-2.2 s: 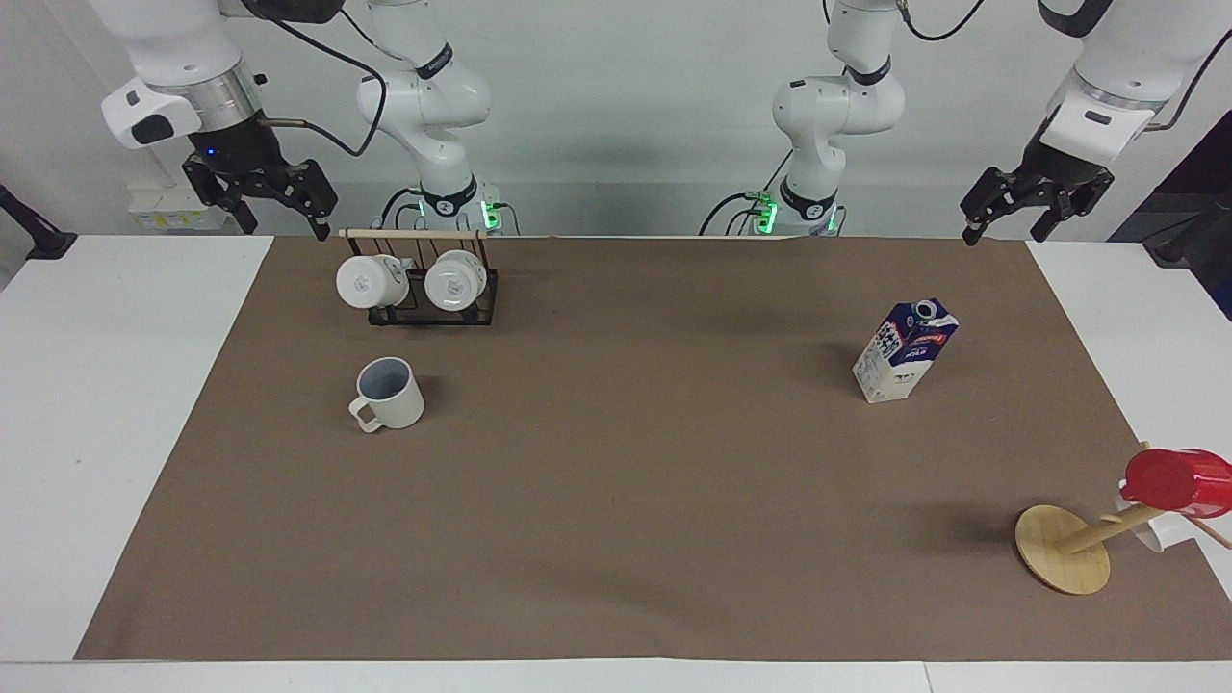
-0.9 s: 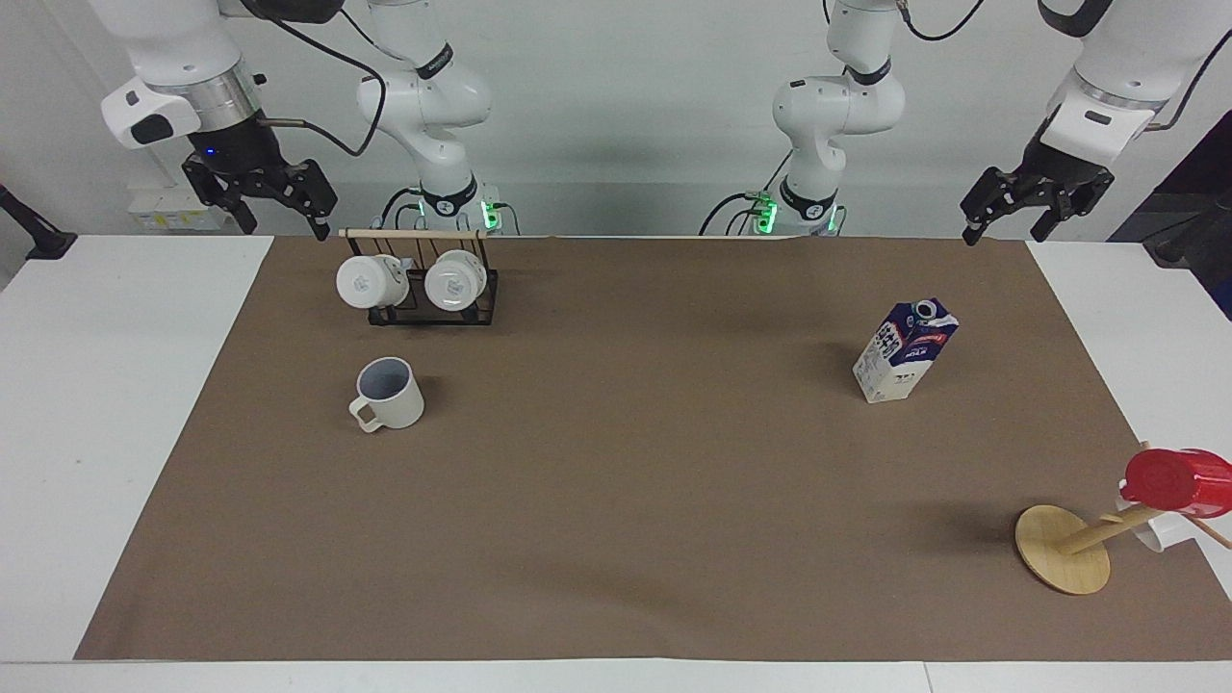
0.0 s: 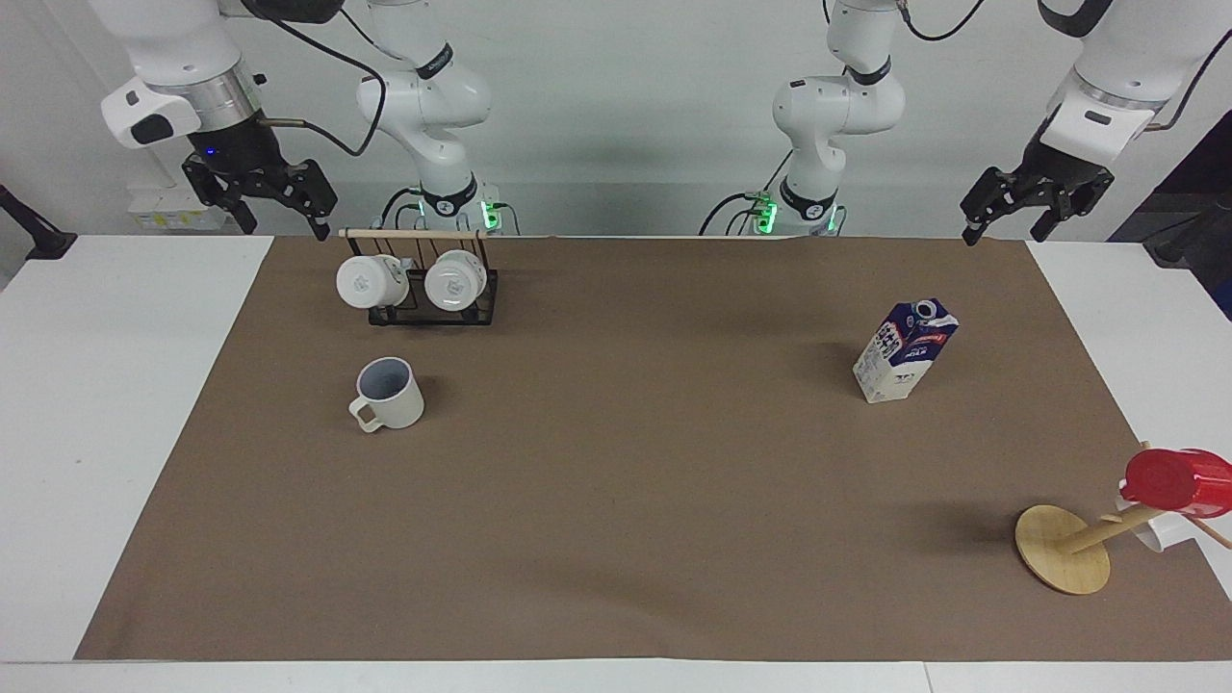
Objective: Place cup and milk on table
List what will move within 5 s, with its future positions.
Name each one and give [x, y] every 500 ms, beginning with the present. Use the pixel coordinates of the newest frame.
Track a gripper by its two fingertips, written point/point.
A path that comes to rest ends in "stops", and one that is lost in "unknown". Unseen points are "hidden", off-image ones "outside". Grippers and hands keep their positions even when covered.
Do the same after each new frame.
white mug: [389, 393] [389, 393] [389, 393] [389, 393] [389, 393] [389, 394] [391, 404] [416, 404] [479, 387] [568, 372] [608, 371]
robot's right gripper: [253, 229]/[320, 236] [277, 256]/[344, 260] [354, 340]/[414, 340] [371, 374]/[428, 374] [384, 393]/[438, 393] [397, 400]/[431, 400] [415, 406]/[418, 406] [438, 411]/[441, 411] [504, 389]/[507, 390] [595, 380]/[597, 380] [633, 380]/[636, 381]

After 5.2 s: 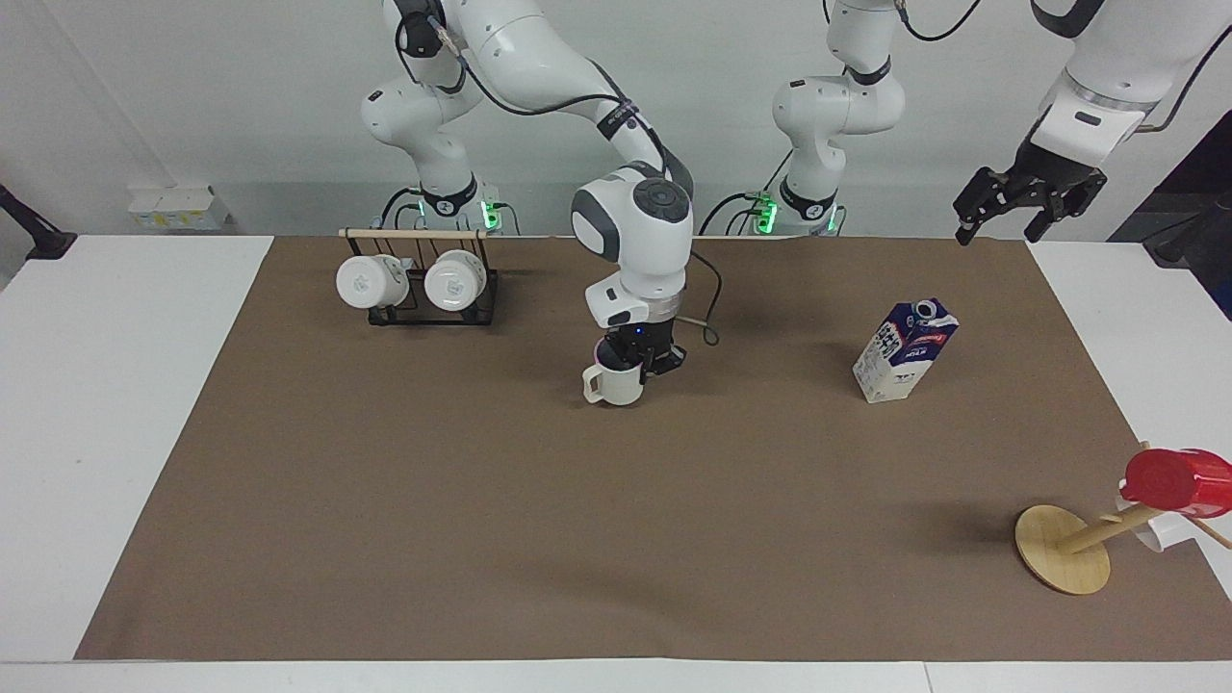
blue and white milk carton: [905, 352] [905, 352] [905, 352] [905, 352] [905, 352] [903, 354] [886, 356] [796, 354] [742, 375] [709, 372] [710, 368]
robot's left gripper: [966, 240]/[1031, 237] [954, 260]/[1015, 256] [938, 289]/[997, 286] [912, 329]/[967, 326] [902, 332]/[956, 329] [902, 334]/[936, 333] [886, 331]/[909, 329] [794, 330]/[816, 328] [734, 360]/[756, 359] [704, 355]/[726, 354] [703, 351]/[725, 350]
robot's right gripper: [638, 381]/[641, 382] [648, 385]/[650, 386] [649, 387]/[652, 388] [638, 384]/[662, 391] [627, 370]/[678, 384] [572, 324]/[631, 331] [463, 305]/[526, 309] [363, 283]/[430, 285] [289, 263]/[357, 266] [256, 232]/[326, 238] [247, 216]/[318, 221]

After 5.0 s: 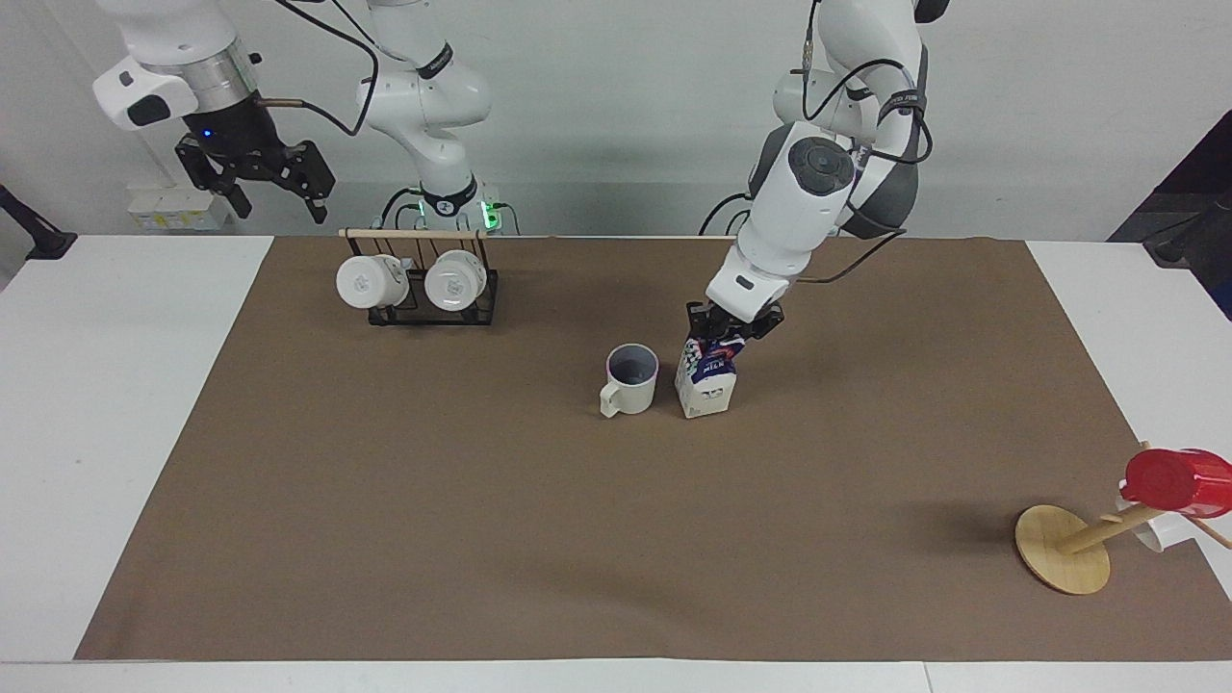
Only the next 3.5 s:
robot's left gripper: [703, 351]/[726, 350] [699, 350]/[731, 350] [708, 321]/[764, 320] [824, 265]/[888, 264] [936, 244]/[1004, 240] [959, 244]/[1026, 240] stops

